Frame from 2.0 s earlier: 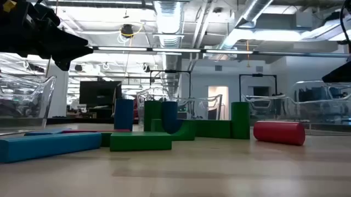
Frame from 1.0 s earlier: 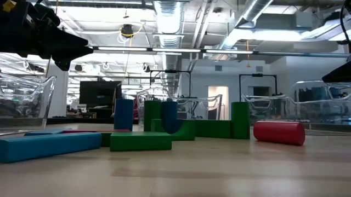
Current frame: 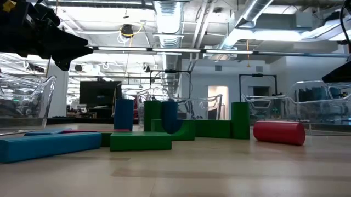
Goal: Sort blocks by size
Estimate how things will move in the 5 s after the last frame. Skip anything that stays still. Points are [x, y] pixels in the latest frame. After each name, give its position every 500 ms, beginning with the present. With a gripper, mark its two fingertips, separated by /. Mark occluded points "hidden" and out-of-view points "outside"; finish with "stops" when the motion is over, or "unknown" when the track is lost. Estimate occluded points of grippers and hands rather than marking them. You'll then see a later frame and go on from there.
robot's right gripper: [332, 71]/[321, 76] [332, 71]/[321, 76] [332, 71]/[321, 76] [332, 73]/[320, 74] [333, 74]/[320, 73] [336, 63]/[321, 68] [306, 46]/[303, 62] [277, 45]/[282, 58] [265, 50]/[273, 61] [252, 56]/[262, 66] [225, 25]/[224, 35]

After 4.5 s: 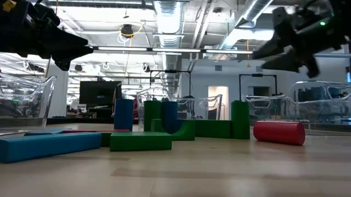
robot's right gripper: [252, 56]/[262, 66] [225, 25]/[224, 35] [217, 25]/[212, 32] [190, 52]/[187, 51] [174, 78]/[171, 78] [169, 101]/[167, 101] [167, 103]/[165, 103] [166, 103]/[164, 103] [166, 103]/[165, 103] [164, 95]/[163, 96] [165, 90]/[165, 90]

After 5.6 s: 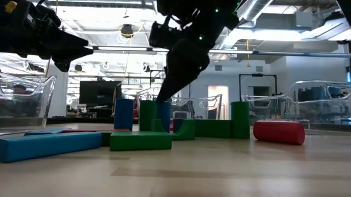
blue cylinder block: [163, 118] [162, 118] [163, 118] [165, 118] [152, 89] [140, 63] [153, 64] [167, 66] hidden hidden hidden
green cylinder block: [148, 119] [144, 119] [142, 119] [142, 119] [140, 119] stops
robot's left gripper: [90, 55]/[86, 49] [90, 55]/[86, 48] [90, 55]/[86, 49] [90, 55]/[86, 49] [90, 55]/[86, 49] [90, 55]/[86, 49] [90, 56]/[86, 49] [89, 57]/[85, 51] [89, 58]/[85, 52] [89, 58]/[85, 52] [86, 50]/[80, 44]
robot's right gripper: [159, 102]/[158, 101] [157, 110]/[157, 109] [156, 121]/[156, 120] [158, 119]/[157, 118] [145, 91]/[145, 92] [128, 57]/[129, 60] [146, 67]/[148, 66] [164, 74]/[167, 74] [172, 89]/[175, 90] [175, 98]/[179, 99] [164, 79]/[168, 80]

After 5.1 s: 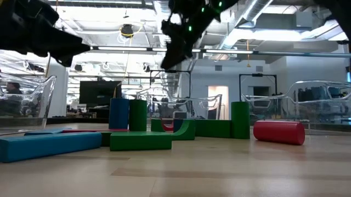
green arch block: [173, 130] [173, 130] [173, 130] [173, 130] [173, 130] [173, 130] [177, 130] [174, 85] [169, 30] [171, 19] [172, 9]
robot's left gripper: [88, 48]/[81, 42] [103, 45]/[99, 39] [129, 41]/[123, 35] [151, 68]/[140, 64] [161, 112]/[146, 114] [161, 124]/[148, 128] [157, 137]/[153, 139] [155, 110]/[152, 111] [155, 31]/[152, 30] outside outside
robot's right gripper: [161, 69]/[165, 71] [158, 35]/[160, 40] [188, 34]/[186, 40] [251, 31]/[241, 38] [273, 15]/[258, 25] [270, 8]/[256, 19] [262, 10]/[249, 19] [254, 9]/[245, 17] outside outside outside

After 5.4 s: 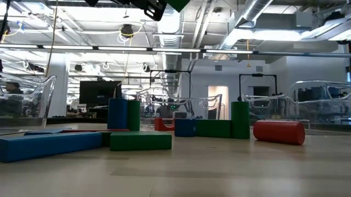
green arch block: [173, 1] [175, 5] [219, 42] [233, 52] [236, 53] [246, 62] [264, 86] [279, 102] hidden hidden hidden
robot's left gripper: outside outside [152, 37]/[144, 30] [130, 38]/[121, 30] [117, 2]/outside outside outside outside outside outside [99, 3]/outside
robot's right gripper: outside [178, 5]/[177, 4] [218, 43]/[217, 42] [231, 52]/[232, 50] [236, 54]/[237, 53] [236, 60]/[237, 60] [261, 87]/[262, 87] [276, 102]/[278, 102] [273, 102]/[279, 101] [250, 80]/[255, 81] [215, 37]/[211, 47]

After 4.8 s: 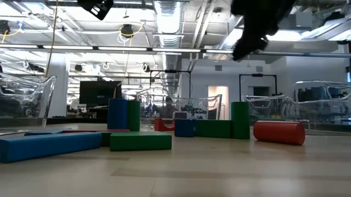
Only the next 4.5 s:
flat green rectangular block: [141, 141] [141, 141] [135, 141] [150, 140] [188, 140] [191, 140] [191, 140] [186, 140] [176, 140] [175, 140]
robot's left gripper: outside [101, 9]/outside [105, 25]/[95, 16] [108, 24]/[98, 16] stops
robot's right gripper: [233, 56]/[234, 61] [194, 55]/[188, 64] [157, 118]/[152, 115] [173, 154]/[166, 143] [210, 117]/[198, 115] [200, 121]/[190, 118] [198, 125]/[188, 122] [200, 131]/[190, 126] [188, 145]/[181, 139] [186, 140]/[183, 137]

